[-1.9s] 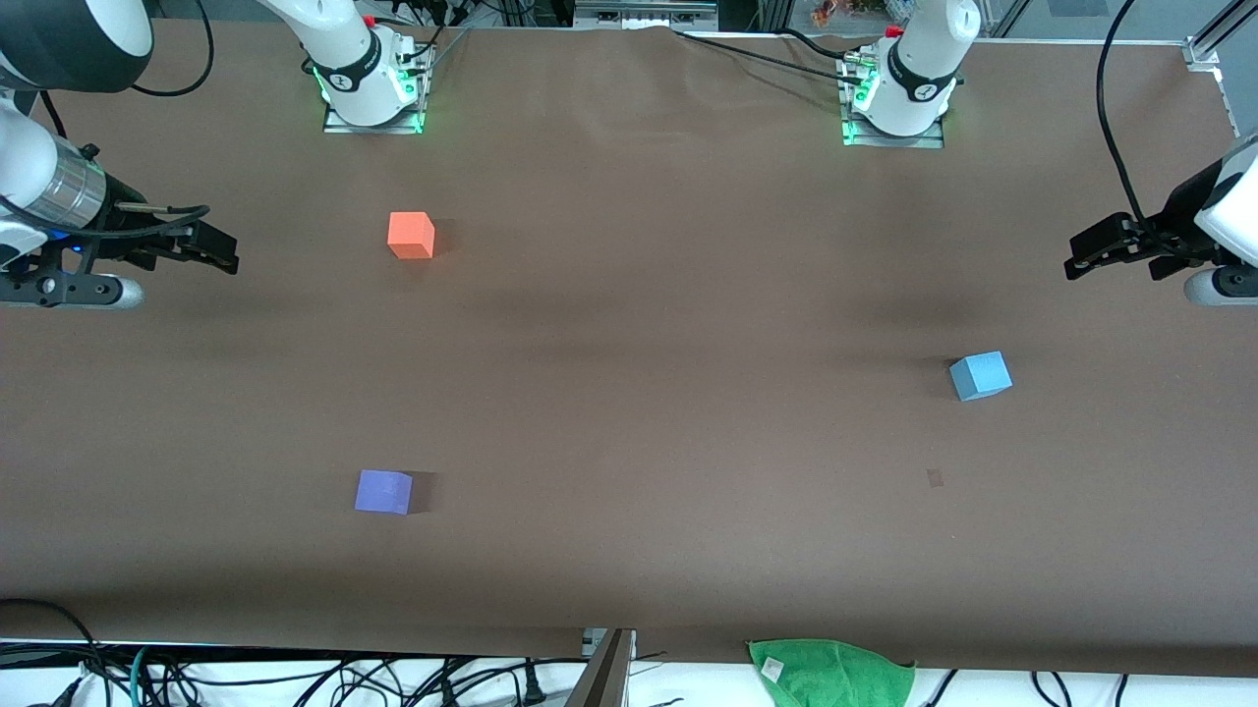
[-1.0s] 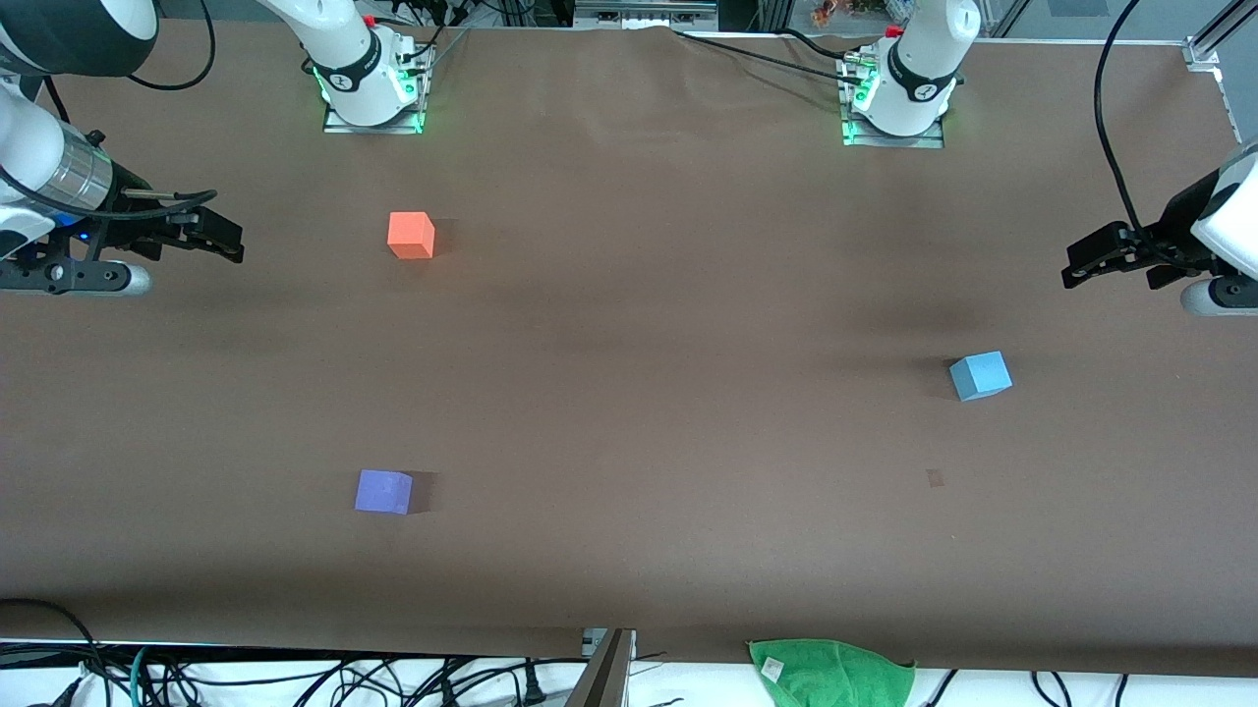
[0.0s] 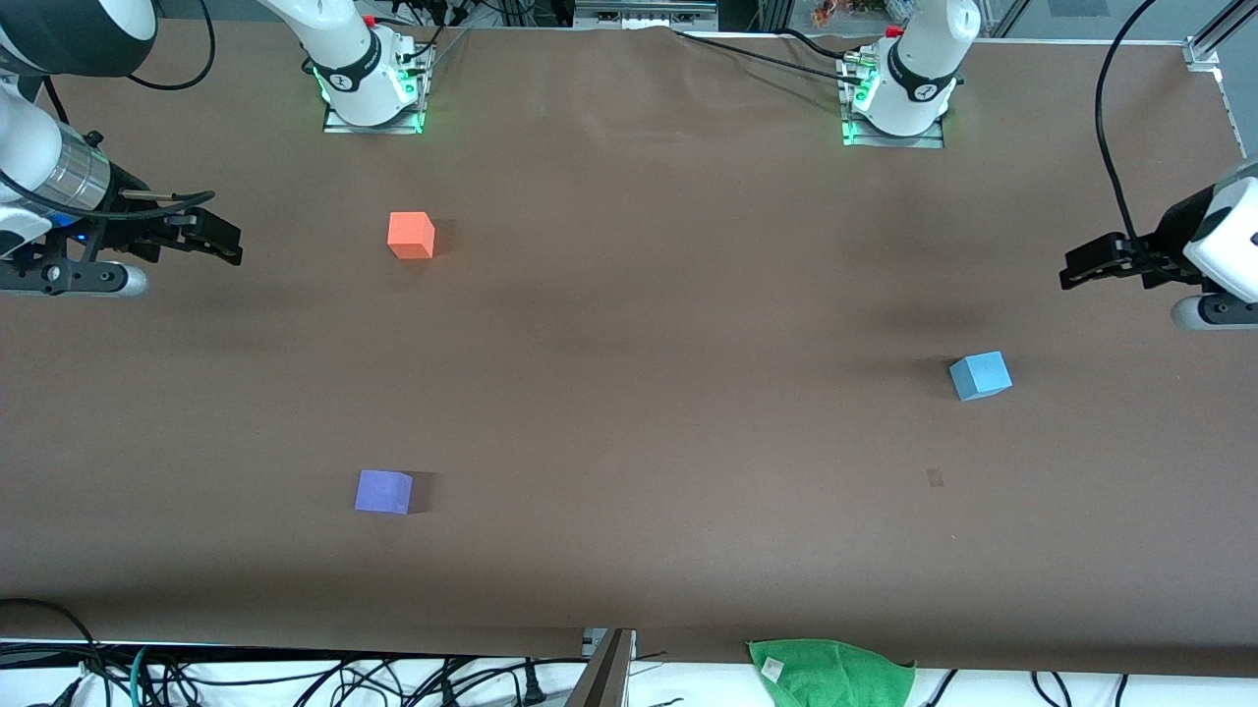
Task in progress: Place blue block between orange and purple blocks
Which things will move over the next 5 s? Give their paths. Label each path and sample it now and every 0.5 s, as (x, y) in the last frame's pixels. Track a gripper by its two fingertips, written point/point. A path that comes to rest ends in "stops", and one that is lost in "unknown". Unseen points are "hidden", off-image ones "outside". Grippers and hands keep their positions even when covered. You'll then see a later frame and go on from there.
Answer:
blue block: (981, 375) (981, 375) (981, 375) (981, 375) (981, 375) (981, 375) (922, 376) (844, 377) hidden hidden hidden
robot's left gripper: (1066, 281)/(1142, 279) (1058, 291)/(1126, 286) (999, 344)/(1056, 338) (982, 379)/(1034, 373) (966, 377)/(1016, 371) (964, 382)/(1005, 377) (969, 386)/(997, 384) (868, 391)/(898, 390) (705, 359)/(735, 357) (625, 343)/(656, 341) (608, 334)/(649, 331)
robot's right gripper: (162, 256)/(237, 258) (162, 256)/(237, 258) (162, 256)/(237, 258) (162, 256)/(236, 258) (162, 256)/(236, 258) (162, 256)/(236, 258) (161, 256)/(235, 259) (159, 258)/(233, 261) (159, 286)/(232, 290) (172, 291)/(244, 293) (189, 299)/(260, 301)

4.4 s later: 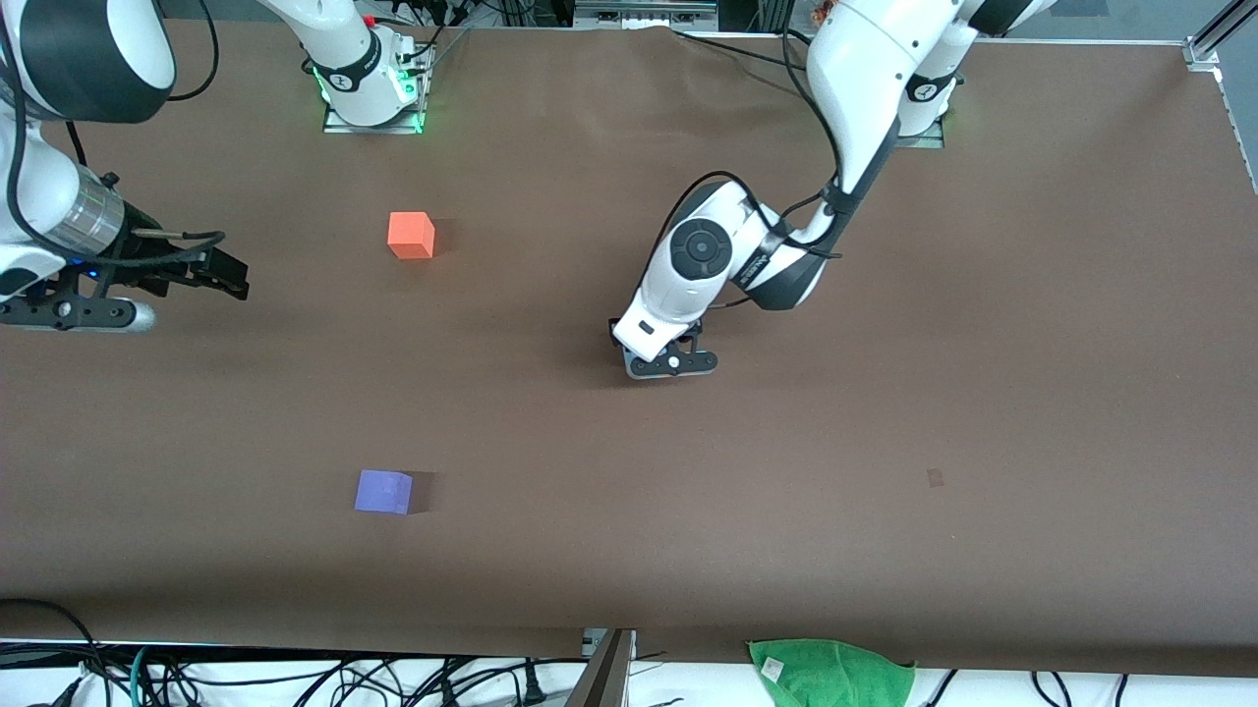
blue block: hidden hidden hidden (631, 330) (631, 330) (631, 330) hidden hidden (409, 346) stops
robot's left gripper: (628, 344)/(659, 342) (611, 334)/(648, 331) (626, 351)/(681, 342) (799, 368)/(865, 356) (1026, 301)/(1103, 295) (1057, 277)/(1133, 277) stops
robot's right gripper: (170, 289)/(242, 292) (187, 298)/(258, 300) (209, 307)/(278, 308) (365, 323)/(427, 315) (570, 331)/(625, 331) (608, 337)/(660, 335) (620, 331)/(670, 327) (615, 334)/(646, 333) (479, 346)/(514, 345) (367, 333)/(400, 332) (380, 345)/(411, 346)

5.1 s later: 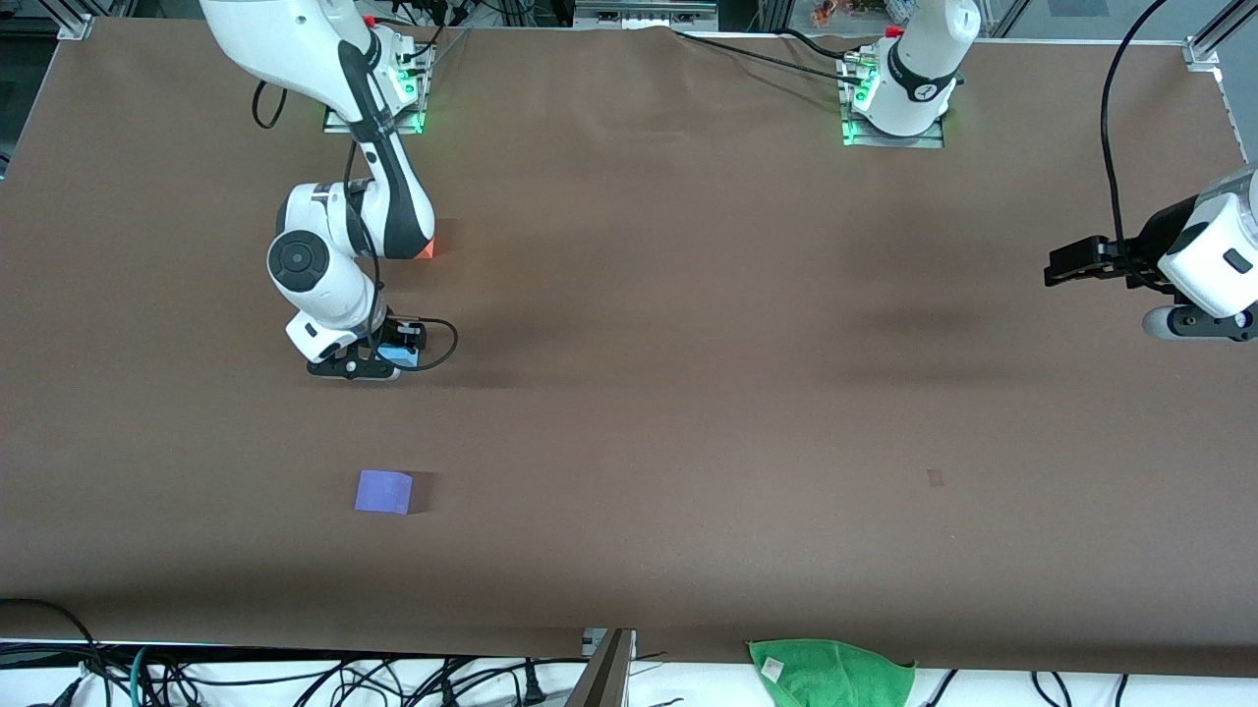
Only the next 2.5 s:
robot's right gripper: (381, 347)/(412, 348) (380, 356)/(424, 359) (356, 357)/(408, 359) (276, 291)/(340, 284) (175, 258)/(253, 247) (182, 257)/(255, 250)

